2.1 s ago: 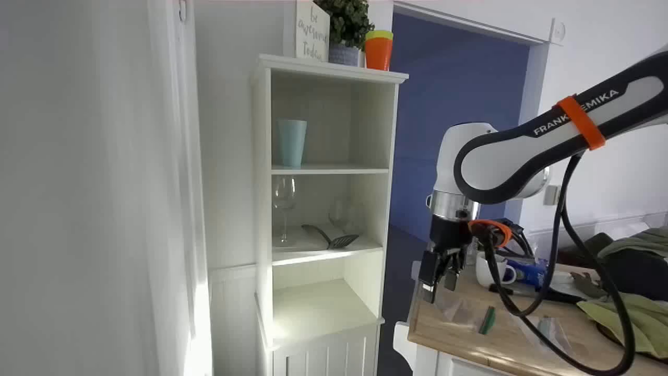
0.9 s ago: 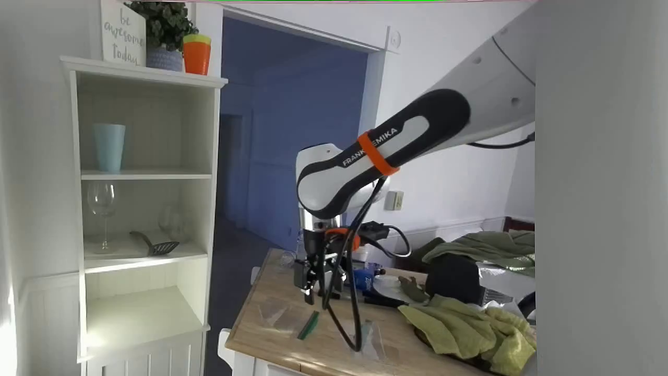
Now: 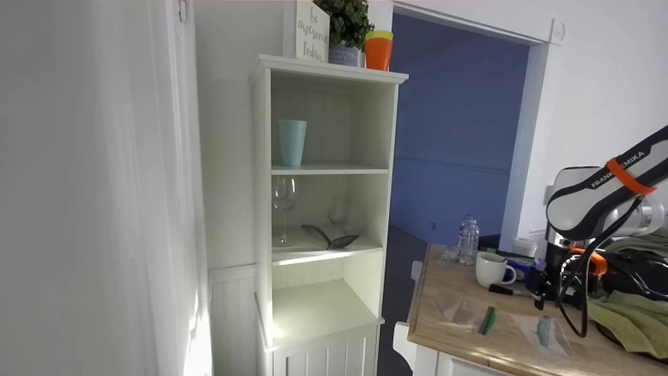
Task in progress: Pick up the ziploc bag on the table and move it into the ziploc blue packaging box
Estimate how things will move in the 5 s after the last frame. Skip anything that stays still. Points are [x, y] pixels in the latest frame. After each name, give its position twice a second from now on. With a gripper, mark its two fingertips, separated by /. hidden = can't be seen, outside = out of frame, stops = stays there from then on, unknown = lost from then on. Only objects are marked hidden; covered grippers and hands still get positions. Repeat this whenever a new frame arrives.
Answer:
clear ziploc bag with blue-green seal: [544, 334] [544, 334] [544, 334] [544, 334] [543, 333] [539, 325] [535, 317] [528, 274] [527, 255] stops
gripper: [574, 307]/[539, 307] [576, 314]/[540, 313] [576, 329]/[539, 324] [571, 338]/[535, 333] [566, 338]/[532, 332] [551, 331]/[535, 328] [535, 318]/[534, 318] [526, 274]/[525, 274] [523, 245]/[523, 245] [529, 253]/[528, 253] [524, 250]/[524, 250]

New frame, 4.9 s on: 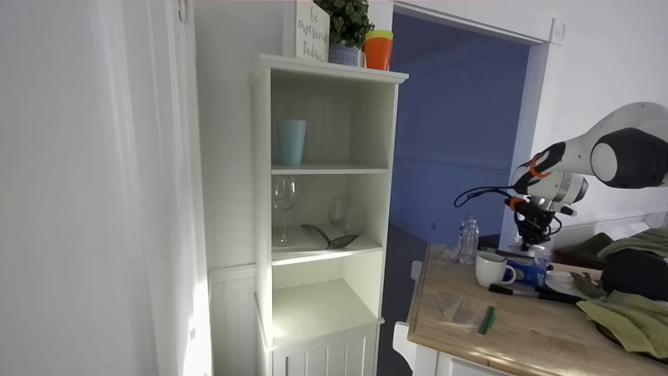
clear ziploc bag with blue-green seal: [526, 251] [520, 251] [518, 252] [517, 256] [516, 261] [513, 261] [511, 261] stops
gripper: [525, 250]/[524, 250] [517, 249]/[517, 249] [516, 251]/[516, 251] [515, 257]/[514, 257] [511, 262]/[511, 261] [510, 261]/[510, 261] [511, 266]/[511, 264] [513, 260]/[507, 250] [514, 257]/[509, 250] [512, 256]/[512, 255] [510, 265]/[509, 265]

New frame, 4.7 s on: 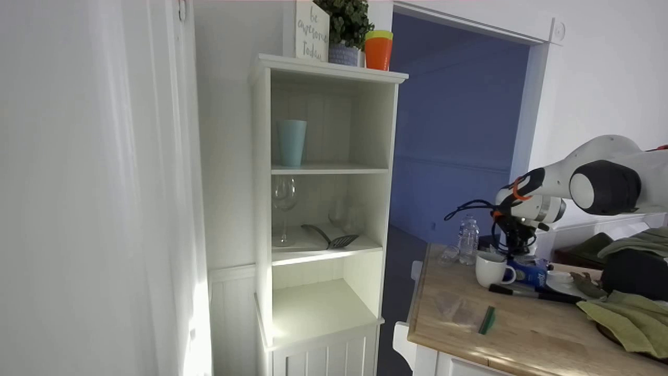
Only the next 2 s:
gripper: [510, 260]/[510, 259] [510, 267]/[510, 267] [510, 260]/[510, 259] [519, 249]/[519, 249] [527, 239]/[527, 239]

